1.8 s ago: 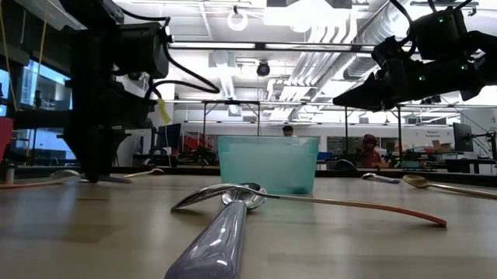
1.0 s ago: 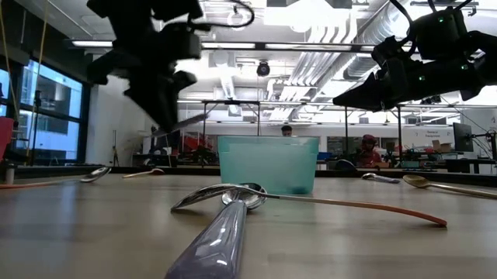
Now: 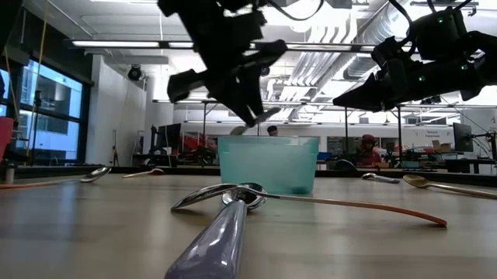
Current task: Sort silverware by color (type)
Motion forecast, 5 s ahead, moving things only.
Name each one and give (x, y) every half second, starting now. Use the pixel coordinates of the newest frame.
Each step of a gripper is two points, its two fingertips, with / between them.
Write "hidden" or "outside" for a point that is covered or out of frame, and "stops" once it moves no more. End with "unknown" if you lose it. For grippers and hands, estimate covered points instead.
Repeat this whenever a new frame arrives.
translucent teal bin: (268, 165) (264, 165) (261, 165) stops
robot's left gripper: (261, 122)/(256, 125) (266, 147)/(261, 149) (266, 162)/(262, 164) (262, 155)/(256, 158) (247, 149)/(244, 151) (239, 118)/(238, 118) (219, 86)/(219, 86) (210, 87)/(209, 87) (196, 85)/(196, 85) (193, 82)/(193, 82) (198, 98)/(198, 98)
robot's right gripper: (333, 101)/(333, 101) (334, 103)/(334, 103) (334, 105)/(334, 105) (335, 107)/(335, 107) (335, 107)/(335, 107) (336, 110)/(336, 110) (335, 93)/(335, 93) (333, 82)/(333, 82) (352, 72)/(352, 72) (356, 71)/(356, 71) (356, 69)/(355, 69)

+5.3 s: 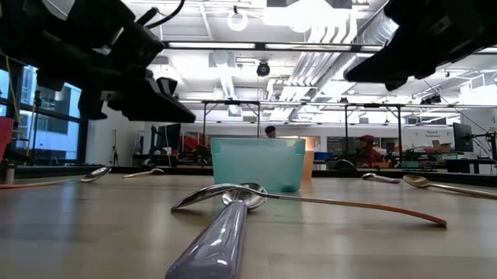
red-handled spoon: (299, 200) (299, 200) (299, 200) (299, 200) (297, 199) (296, 198) (295, 197) (296, 192) (300, 172) (287, 160) (264, 169)
gray-handled spoon: (221, 236) (221, 236) (221, 236) (221, 236) (221, 236) (221, 236) (221, 236) (218, 234) (211, 232) stops
robot's left gripper: (194, 120)/(194, 120) (197, 121)/(197, 121) (192, 131)/(192, 131) (186, 140)/(186, 140) (184, 144)/(184, 144) (184, 144)/(184, 144) (184, 143)/(184, 143) (184, 143)/(184, 143) (184, 143)/(184, 143) (184, 143)/(184, 143) (192, 117)/(189, 117)
robot's right gripper: (347, 76)/(347, 76) (318, 85)/(318, 85) (282, 94)/(282, 94) (267, 99)/(270, 105) (303, 132)/(303, 144) (321, 210)/(320, 207) (321, 215)/(320, 213) (321, 215)/(320, 214) (326, 170)/(325, 170) (307, 155)/(306, 155) (280, 152)/(280, 152)

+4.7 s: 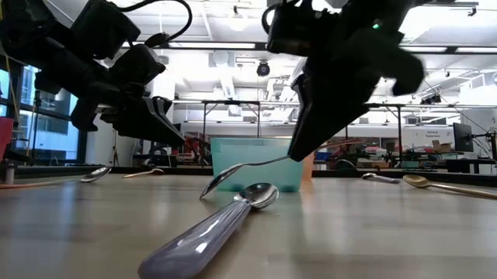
red-handled spoon: (277, 160) (255, 174) (239, 185) (233, 189) (233, 189) (234, 189) (217, 177) (189, 158) (149, 81) (90, 82) (31, 83)
gray-handled spoon: (210, 232) (210, 232) (210, 232) (210, 232) (210, 232) (210, 232) (206, 234) (199, 237) (211, 239) stops
robot's left gripper: (183, 143)/(183, 143) (205, 96)/(199, 95) (230, 144)/(225, 147) (224, 170)/(218, 176) (225, 173)/(218, 177) (219, 195)/(212, 201) (192, 209)/(189, 211) (168, 159)/(168, 159) (130, 86)/(130, 86) (40, 42)/(40, 42) outside
robot's right gripper: (296, 156)/(295, 156) (264, 144)/(264, 143) (242, 128)/(242, 128) (289, 107)/(289, 107) (297, 96)/(297, 96) (295, 94)/(295, 94) (295, 94)/(295, 94) (282, 116)/(282, 116) (288, 157)/(288, 157) (307, 135)/(307, 135) (314, 144)/(314, 144)

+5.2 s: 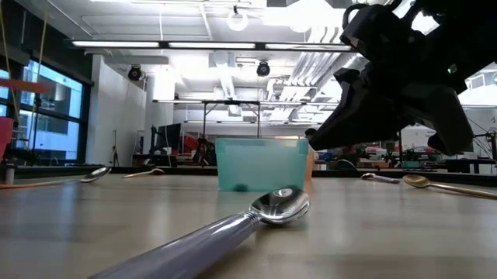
robot's left gripper: outside outside outside outside (22, 47)/(22, 47) (166, 81)/(166, 81) (197, 82)/(197, 82) (207, 77)/(207, 77) (220, 61)/(220, 61) (222, 68)/(222, 68) (218, 88)/(218, 88)
robot's right gripper: (313, 144)/(313, 144) (313, 144)/(313, 144) (313, 144)/(313, 144) (313, 144)/(313, 144) (313, 144)/(313, 144) (302, 130)/(302, 130) (302, 116)/(302, 116) (328, 110)/(328, 110) (328, 115)/(328, 115) (326, 122)/(326, 122) (345, 119)/(345, 119)

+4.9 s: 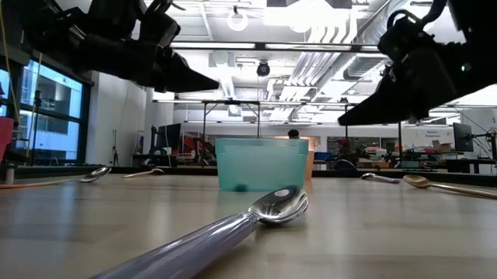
gray-handled spoon: (381, 178) (381, 178) (381, 178) (381, 178) (354, 178) (344, 177) (343, 177) (344, 177) (357, 177) (360, 177) (362, 177)
robot's right gripper: (338, 121)/(338, 121) (374, 129)/(374, 129) (385, 157)/(392, 157) (375, 159)/(384, 159) (373, 178)/(383, 178) (373, 180)/(379, 180) (333, 153)/(339, 154) (334, 177)/(335, 177) (350, 173)/(350, 173) (360, 158)/(366, 157) (357, 179)/(365, 178)

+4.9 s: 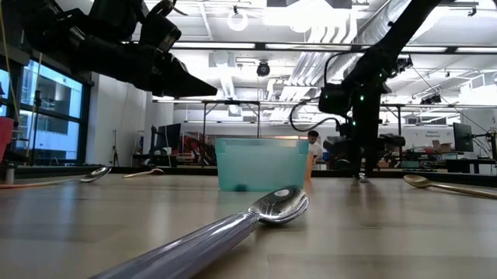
gray-handled spoon: (360, 177) (367, 176) (360, 156) (332, 109) (295, 112) (272, 127) (273, 134) (272, 138) (268, 140) (262, 136) hidden
robot's right gripper: (357, 176)/(365, 175) (359, 179)/(360, 179) (363, 161)/(363, 161) (335, 111)/(335, 111) (277, 108)/(277, 108) (264, 128)/(264, 128) (265, 130)/(265, 130) (267, 135)/(267, 135) (262, 139)/(262, 139) (258, 133)/(258, 133) (259, 136)/(266, 141)

